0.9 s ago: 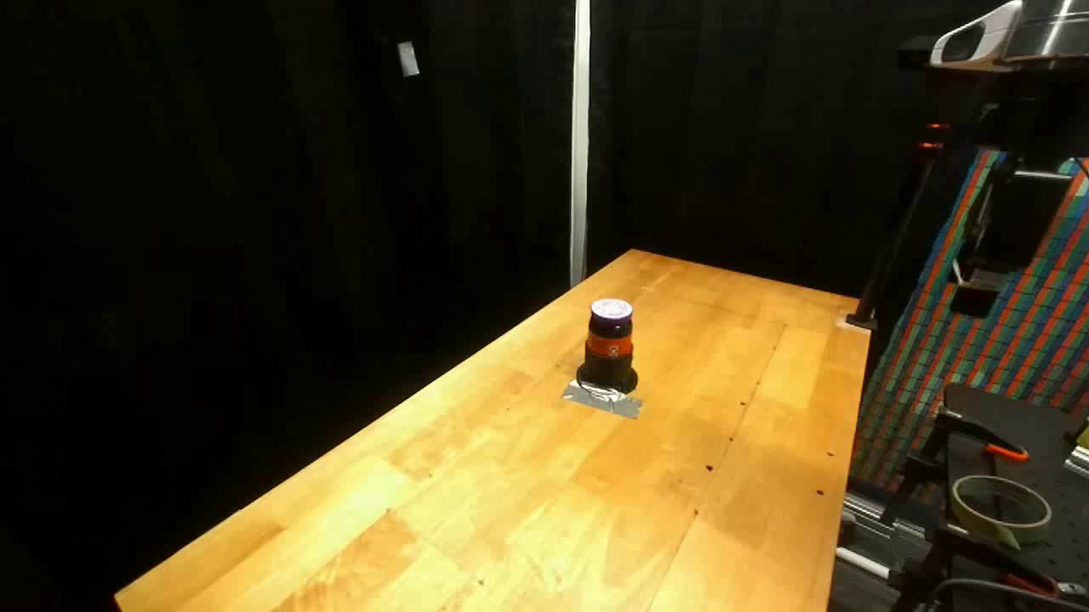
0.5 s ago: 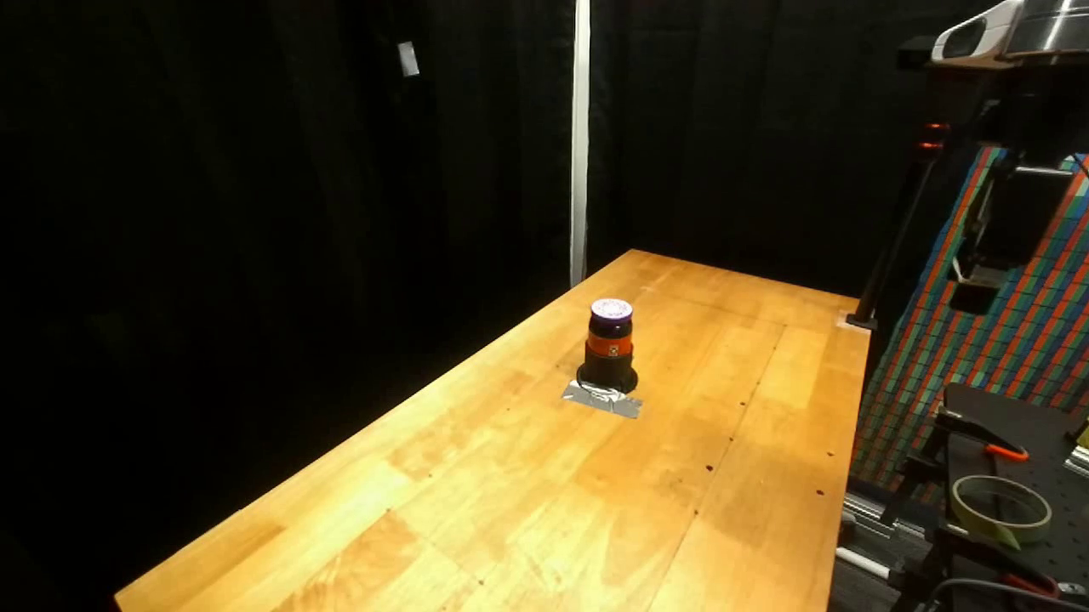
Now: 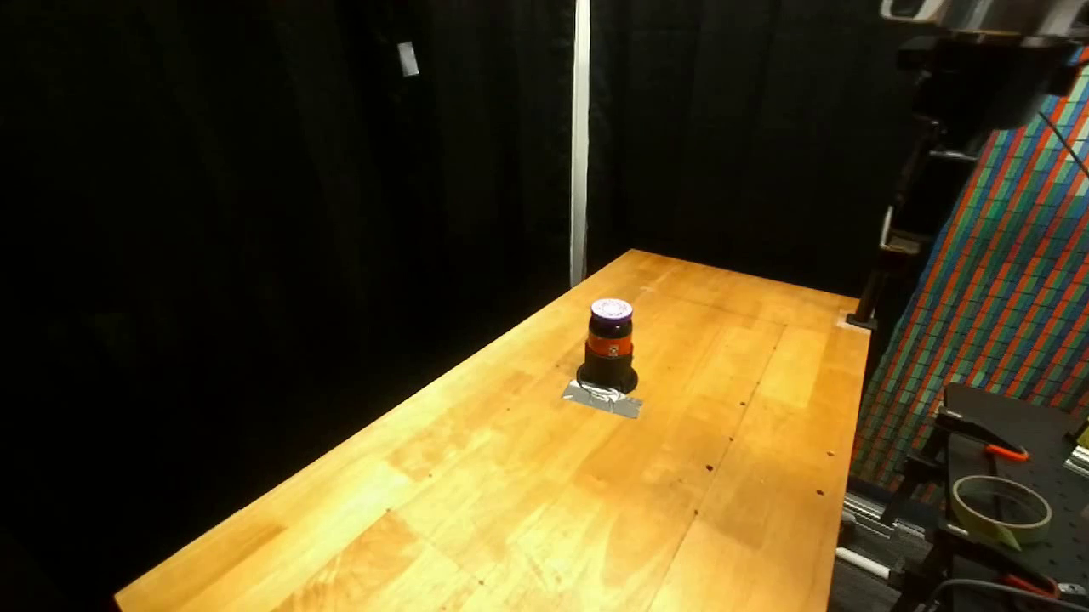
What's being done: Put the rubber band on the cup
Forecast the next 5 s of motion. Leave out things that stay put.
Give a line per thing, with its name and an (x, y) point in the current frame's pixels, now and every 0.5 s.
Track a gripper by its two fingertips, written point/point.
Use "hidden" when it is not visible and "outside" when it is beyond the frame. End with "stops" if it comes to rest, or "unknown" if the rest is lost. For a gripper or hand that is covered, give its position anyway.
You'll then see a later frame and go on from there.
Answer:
thin rubber band: (898, 247) (715, 232) (607, 265) (589, 285) (593, 301) (599, 311) (601, 314) (607, 316) (618, 317) (629, 323) (626, 332)
gripper: (893, 230)/(885, 269) (731, 204)/(710, 243) (623, 260)/(593, 285) (601, 281)/(569, 302) (608, 296)/(576, 317) (616, 308)/(585, 329) (616, 309)/(584, 329) (621, 317)/(590, 338) (633, 315)/(601, 335) (655, 320)/(624, 340) (656, 340)/(636, 353)

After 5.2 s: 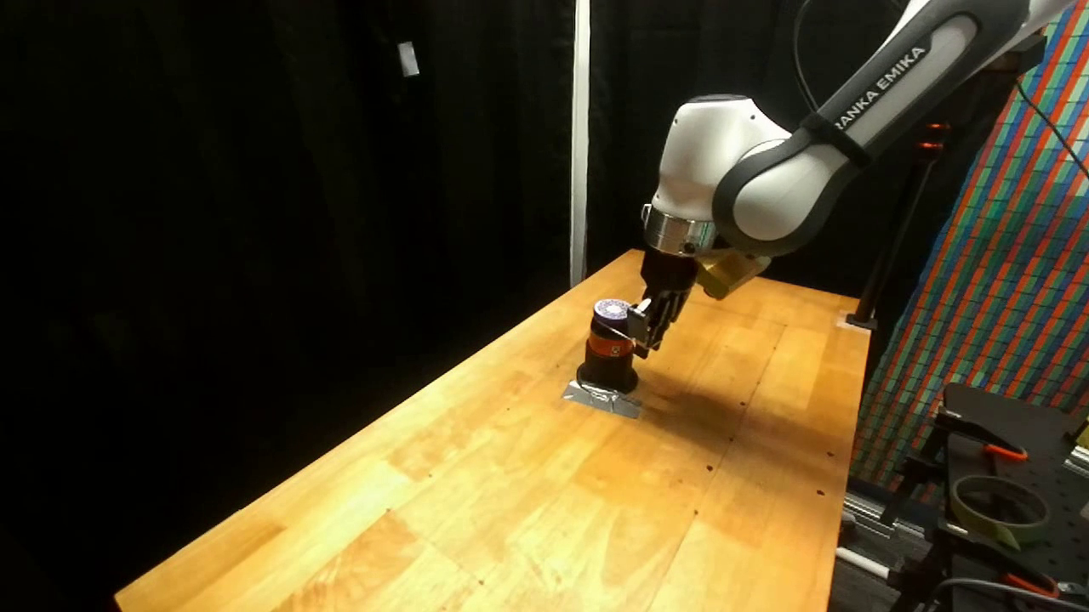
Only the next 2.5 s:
gripper: (652, 347)/(640, 356) (646, 338)/(646, 339) (641, 305)/(640, 305) (639, 319)/(638, 319) (637, 312)/(636, 312) (649, 327)/(647, 327)

